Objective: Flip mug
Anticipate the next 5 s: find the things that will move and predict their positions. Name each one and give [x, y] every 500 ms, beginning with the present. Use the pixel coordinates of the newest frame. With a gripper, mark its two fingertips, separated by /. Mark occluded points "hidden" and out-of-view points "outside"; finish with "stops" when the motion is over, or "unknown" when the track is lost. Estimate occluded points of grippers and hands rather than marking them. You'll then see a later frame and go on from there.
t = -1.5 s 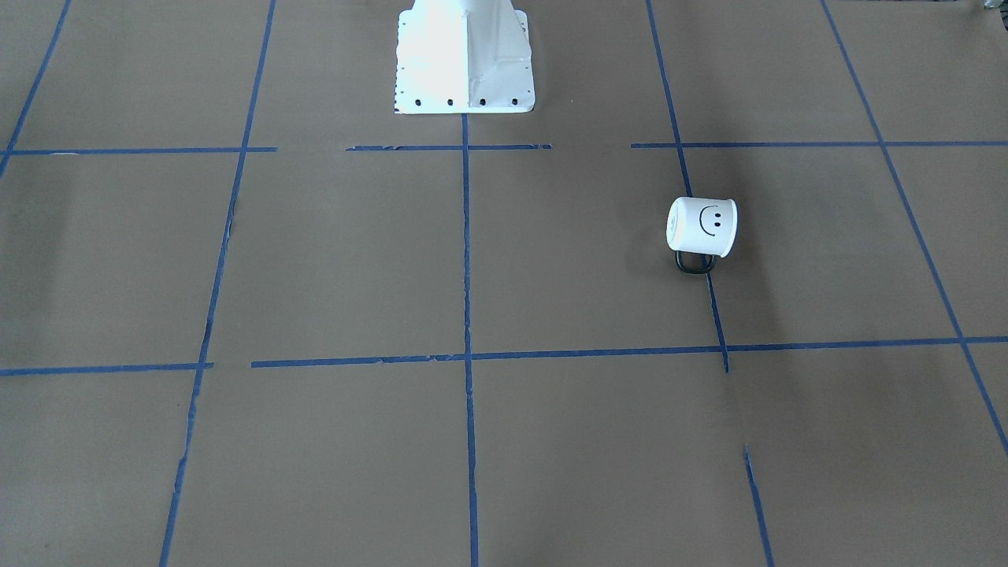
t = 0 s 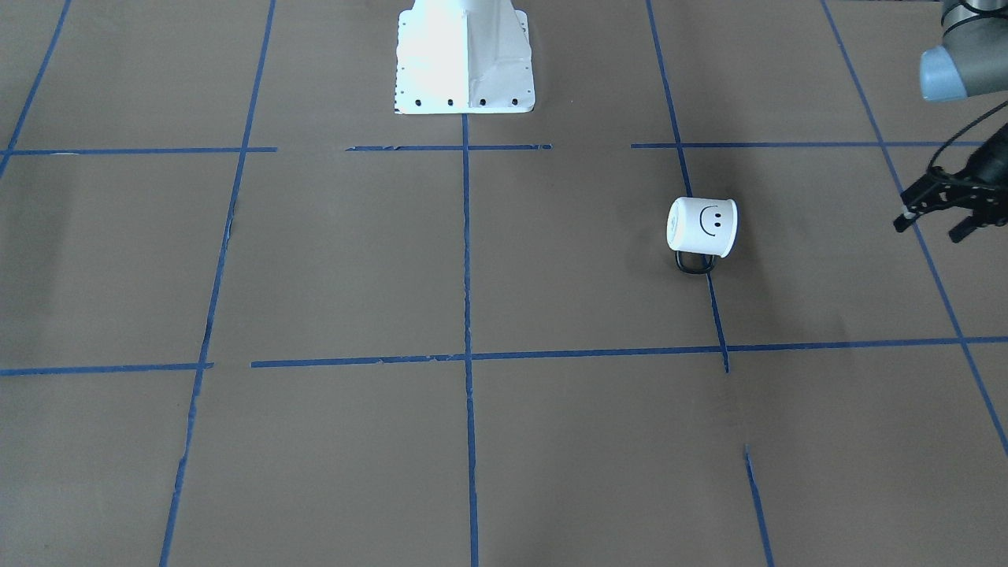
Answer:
white smiley mug with black handle: [701, 230] [701, 230] [701, 230] [701, 230] [681, 225] [655, 220] [618, 227] [561, 260] [525, 267] [497, 265] [485, 265]
robot's left gripper: [950, 240]/[898, 229] [805, 227]/[768, 214] [746, 220]/[722, 191] [726, 225]/[709, 192] [692, 218]/[688, 208] [651, 205]/[651, 203] [602, 205]/[601, 204] [532, 253]/[530, 252] [488, 266]/[485, 267] [463, 280]/[461, 281] [472, 265]/[437, 274]

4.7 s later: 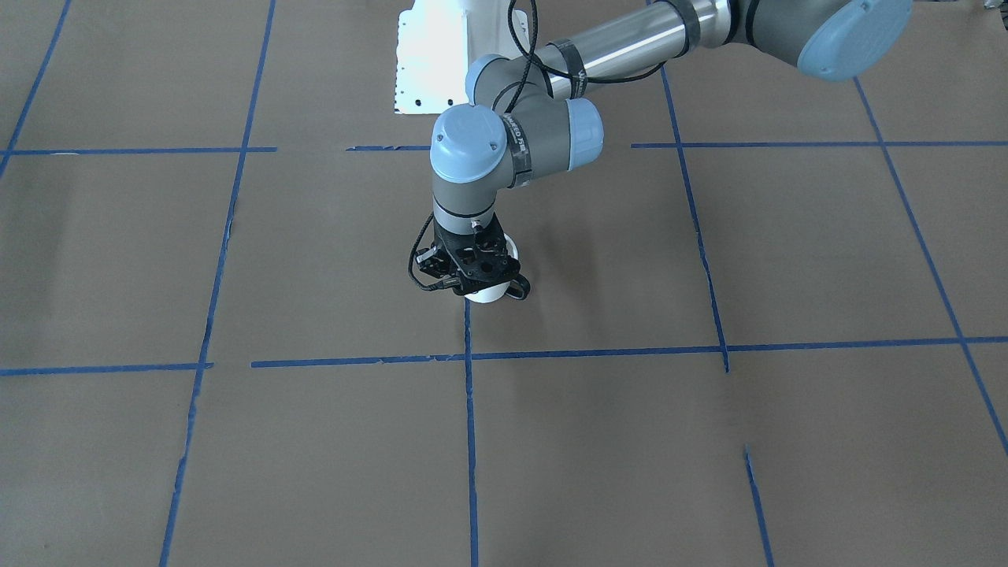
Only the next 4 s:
robot's left gripper: [462, 278]/[456, 280] [486, 255]/[435, 267] [649, 250]/[583, 251] [946, 267]/[872, 253] outside outside stops

